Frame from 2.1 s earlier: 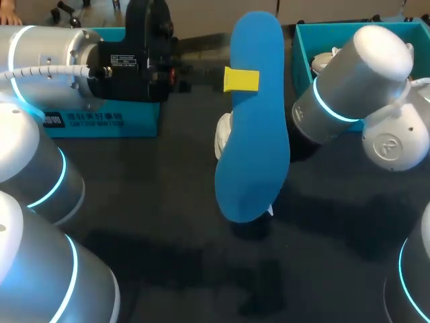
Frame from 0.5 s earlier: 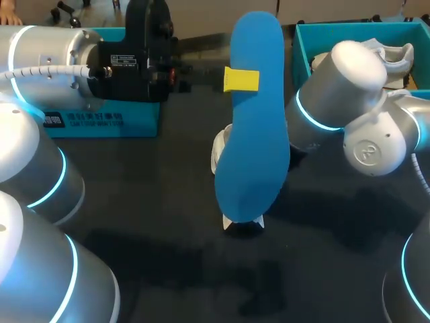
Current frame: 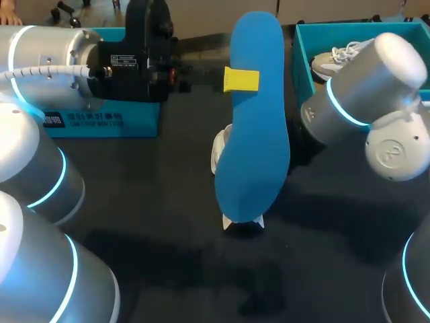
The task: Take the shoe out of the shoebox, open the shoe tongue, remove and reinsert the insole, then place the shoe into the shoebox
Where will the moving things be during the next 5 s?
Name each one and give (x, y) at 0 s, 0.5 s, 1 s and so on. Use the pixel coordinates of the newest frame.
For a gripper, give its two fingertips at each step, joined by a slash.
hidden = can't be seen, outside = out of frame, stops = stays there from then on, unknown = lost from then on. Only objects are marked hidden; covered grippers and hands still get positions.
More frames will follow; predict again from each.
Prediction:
blue and black insole: (255, 122) (255, 122) (252, 116) (246, 107) (237, 98) (226, 102) (215, 106) (212, 106) (204, 114) (207, 113) (216, 110)
robot's left gripper: (258, 81)/(258, 81) (258, 81)/(258, 81) (256, 84)/(255, 84) (247, 84)/(246, 85) (232, 93)/(232, 95) (212, 96)/(212, 99) (206, 104)/(207, 107) (206, 105)/(206, 108) (200, 116)/(201, 119) (201, 121)/(201, 122) (213, 120)/(213, 121)
robot's right gripper: (241, 175)/(270, 177) (242, 165)/(269, 170) (259, 153)/(279, 163) (275, 132)/(286, 148) (279, 135)/(288, 150) (278, 121)/(286, 145) (276, 110)/(281, 137) (272, 97)/(275, 127) (253, 87)/(258, 118) (245, 87)/(252, 117) (239, 86)/(245, 114)

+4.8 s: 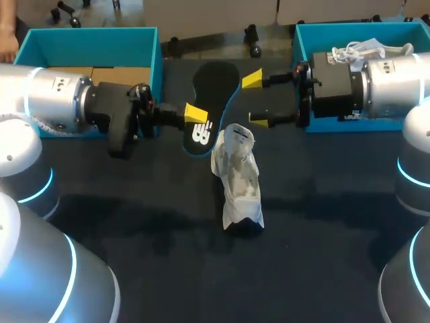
blue and black insole: (212, 107) (222, 114) (229, 113) (233, 106) (237, 111) (239, 120) (237, 129) (237, 133) stops
robot's left gripper: (206, 119)/(206, 121) (224, 127)/(224, 128) (229, 131)/(229, 132) (234, 128)/(232, 133) (225, 112)/(215, 134) (219, 101)/(198, 123) (220, 88)/(191, 105) (235, 72)/(198, 84) (240, 63)/(196, 72) (238, 70)/(192, 72) (246, 70)/(199, 72)
robot's right gripper: (242, 86)/(249, 116) (237, 92)/(240, 107) (234, 94)/(236, 102) (236, 96)/(236, 98) (242, 102)/(242, 104) (243, 111)/(243, 112) (241, 120)/(241, 122) (240, 124)/(240, 125) (242, 124)/(243, 125) stops

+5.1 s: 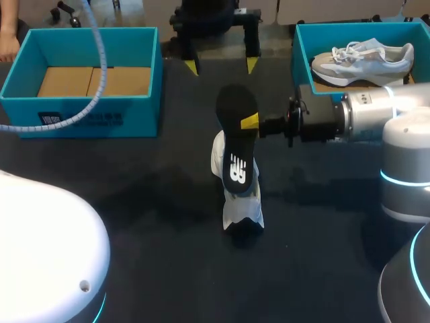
blue and black insole: (237, 136) (238, 136) (240, 135) (240, 134) (242, 132) (245, 131) (249, 129) (248, 126) (240, 126) (235, 126) (230, 126)
robot's left gripper: (246, 70)/(200, 73) (249, 69)/(203, 76) (250, 67)/(206, 79) (254, 66)/(214, 86) (248, 69)/(215, 95) (237, 76)/(212, 105) (224, 83)/(207, 113) (218, 93)/(213, 123) (220, 93)/(222, 122) (227, 95)/(228, 115) (229, 102)/(229, 109)
robot's right gripper: (241, 127)/(241, 128) (242, 126)/(242, 127) (243, 126)/(243, 127) (244, 125)/(244, 126) (245, 122)/(245, 123) (251, 120)/(251, 121) (254, 118)/(255, 120) (254, 114)/(254, 115) (242, 114)/(242, 115) (234, 116)/(235, 117) (232, 116)/(233, 118)

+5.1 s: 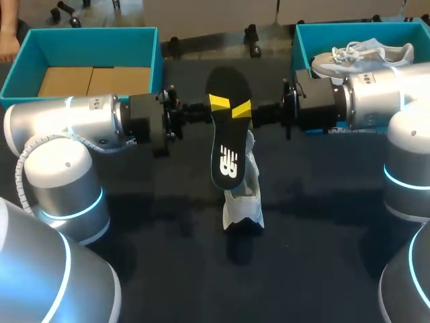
blue and black insole: (229, 127) (226, 131) (224, 135) (221, 139) (220, 146) (221, 151) (217, 149) (218, 149) (217, 152) (216, 147) (224, 146)
robot's left gripper: (229, 105)/(229, 108) (228, 112)/(228, 114) (222, 116)/(222, 118) (220, 120)/(220, 122) (220, 127)/(220, 130) (222, 131)/(222, 133) (219, 129)/(219, 132) (219, 130)/(219, 132) (220, 132)/(219, 135) (220, 136)/(220, 138) (228, 142)/(228, 144)
robot's right gripper: (232, 116)/(233, 117) (234, 114)/(237, 125) (245, 106)/(260, 126) (251, 115)/(273, 118) (253, 111)/(280, 113) (256, 130)/(279, 120) (273, 153)/(283, 125) (283, 165)/(285, 129) (296, 172)/(291, 135) (303, 176)/(300, 139) (304, 177)/(300, 141)

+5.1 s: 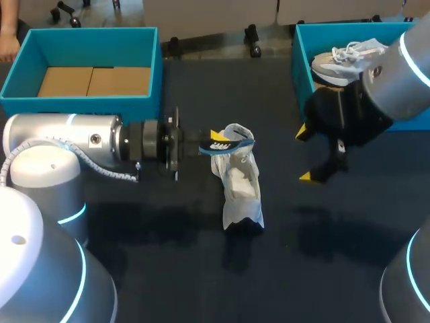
blue and black insole: (226, 146) (228, 157) (230, 164) (232, 169) (232, 171) (231, 172) (229, 175) (228, 177) (227, 182) (228, 188) (229, 190)
robot's left gripper: (229, 143)/(229, 146) (231, 155)/(232, 157) (233, 161)/(233, 163) (234, 167)/(235, 170) (234, 169)/(234, 172) (233, 169)/(233, 172) (233, 169)/(233, 172) (231, 173)/(231, 175) (226, 177)/(226, 180) (227, 184)/(227, 187) (227, 185)/(227, 187)
robot's right gripper: (304, 179)/(301, 142) (310, 191)/(308, 154) (307, 196)/(303, 160) (303, 185)/(298, 151) (293, 185)/(286, 151) (287, 182)/(281, 149) stops

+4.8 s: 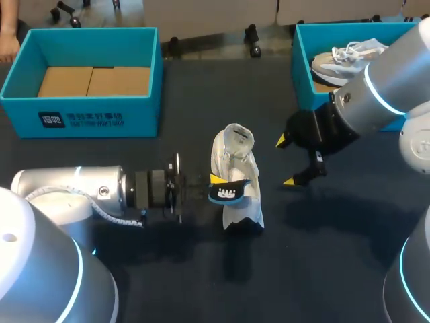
blue and black insole: (228, 190) (230, 189) (231, 189) (229, 189) (230, 190) (232, 190) (230, 188) (232, 189) (234, 188) (236, 189) (237, 190)

